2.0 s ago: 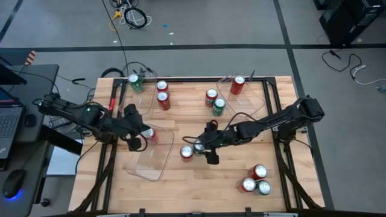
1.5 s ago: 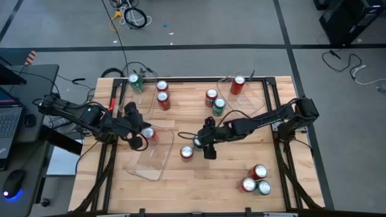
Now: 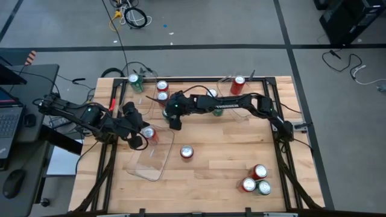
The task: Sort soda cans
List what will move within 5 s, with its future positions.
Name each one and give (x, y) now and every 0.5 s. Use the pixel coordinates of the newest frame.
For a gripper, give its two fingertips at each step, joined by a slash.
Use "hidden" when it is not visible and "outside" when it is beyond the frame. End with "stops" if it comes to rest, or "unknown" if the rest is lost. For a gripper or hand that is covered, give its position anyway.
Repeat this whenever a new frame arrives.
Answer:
robot's left gripper: (149, 124)/(150, 125) (151, 123)/(151, 124) (154, 128)/(155, 129) (161, 119)/(161, 119) (170, 118)/(171, 124) (167, 108)/(170, 117) (166, 106)/(170, 114) (167, 107)/(170, 115) (166, 106)/(169, 115) stops
robot's right gripper: (166, 119)/(169, 107) (169, 116)/(171, 100) (189, 117)/(189, 115) (192, 125)/(192, 125) (192, 128)/(192, 128) (193, 128)/(193, 128) (193, 131)/(193, 131) (193, 131)/(193, 131) (193, 132)/(193, 132) (193, 134)/(193, 133) (193, 136)/(193, 134)

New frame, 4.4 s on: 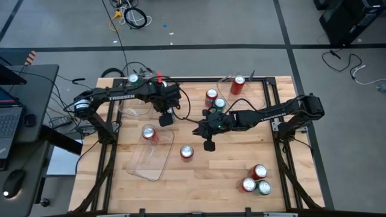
green soda can: (169, 115) (168, 115) (168, 115) (168, 115) (167, 114) (165, 112) (163, 111) (157, 101) (150, 88) (146, 81) (147, 81)
robot's left gripper: (166, 108)/(168, 119) (165, 106)/(168, 118) (165, 106)/(168, 118) (163, 104)/(167, 115) (165, 105)/(169, 115) (164, 108)/(168, 118) (161, 108)/(164, 117) (155, 95)/(161, 104) (141, 77)/(150, 83) (143, 72)/(152, 76) (144, 71)/(152, 77)

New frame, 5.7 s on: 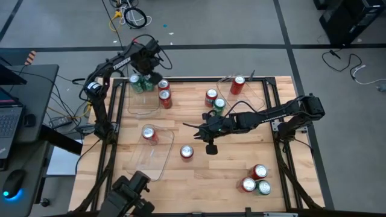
robot's left gripper: (145, 75)/(152, 81) (140, 68)/(148, 79) (140, 69)/(148, 79) (146, 63)/(153, 72) (163, 60)/(168, 67) (170, 73)/(173, 80) (167, 90)/(168, 98) (162, 95)/(163, 103) stops
robot's right gripper: (195, 139)/(194, 137) (195, 139)/(194, 137) (194, 139)/(194, 137) (193, 138)/(193, 136) (194, 132)/(194, 132) (191, 129)/(191, 129) (179, 120)/(179, 117) (164, 108)/(169, 100) (161, 101)/(169, 91) (161, 100)/(167, 93) (163, 103)/(167, 97)

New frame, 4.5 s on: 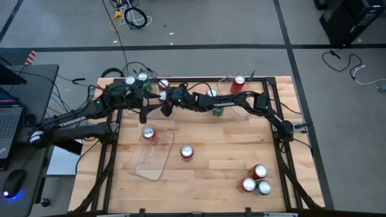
red soda can: (165, 99) (170, 97) (178, 94) (199, 92) (219, 89) (226, 88) stops
robot's left gripper: (161, 96)/(162, 105) (161, 97)/(162, 105) (161, 96)/(162, 104) (159, 95)/(160, 104) (159, 95)/(160, 104) (159, 96)/(160, 104) (159, 96)/(160, 104) (159, 94)/(160, 102) (163, 87)/(165, 92) (165, 88)/(167, 93) (162, 83)/(165, 89)
robot's right gripper: (161, 100)/(167, 93) (163, 103)/(167, 97) (180, 90)/(184, 82) (216, 81)/(222, 75) (225, 84)/(233, 81) (223, 85)/(231, 83) (221, 85)/(229, 82) (221, 81)/(231, 77) (221, 82)/(230, 77) (219, 85)/(228, 79) (218, 86)/(227, 80)

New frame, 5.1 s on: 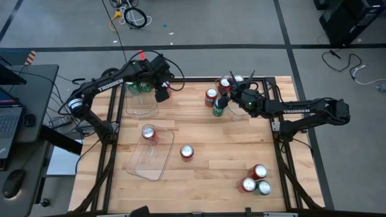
red soda can: (165, 89) (165, 89) (165, 89) (165, 89) (166, 87) (169, 92) (169, 104) (168, 117) (166, 129) (165, 137) (165, 139)
robot's left gripper: (162, 82)/(165, 90) (159, 79)/(164, 88) (160, 80)/(165, 89) (162, 80)/(166, 89) (163, 80)/(167, 86) (166, 81)/(169, 89) (170, 92)/(171, 101) (160, 113)/(159, 123) (165, 125)/(162, 135) (165, 131)/(162, 140) (166, 132)/(163, 141)

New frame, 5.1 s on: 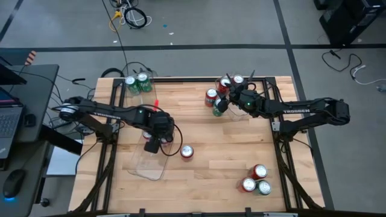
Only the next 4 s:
robot's left gripper: (166, 131)/(163, 141) (165, 128)/(162, 141) (166, 124)/(162, 138) (164, 130)/(163, 134) (165, 134)/(165, 134) (169, 136)/(169, 136) (172, 129)/(172, 130) stops
robot's right gripper: (216, 91)/(224, 84) (216, 91)/(224, 84) (216, 91)/(224, 84) (216, 93)/(223, 86) (211, 99)/(213, 96) (206, 112)/(207, 111) (197, 127)/(198, 123) (190, 140)/(192, 128) (201, 149)/(202, 135)

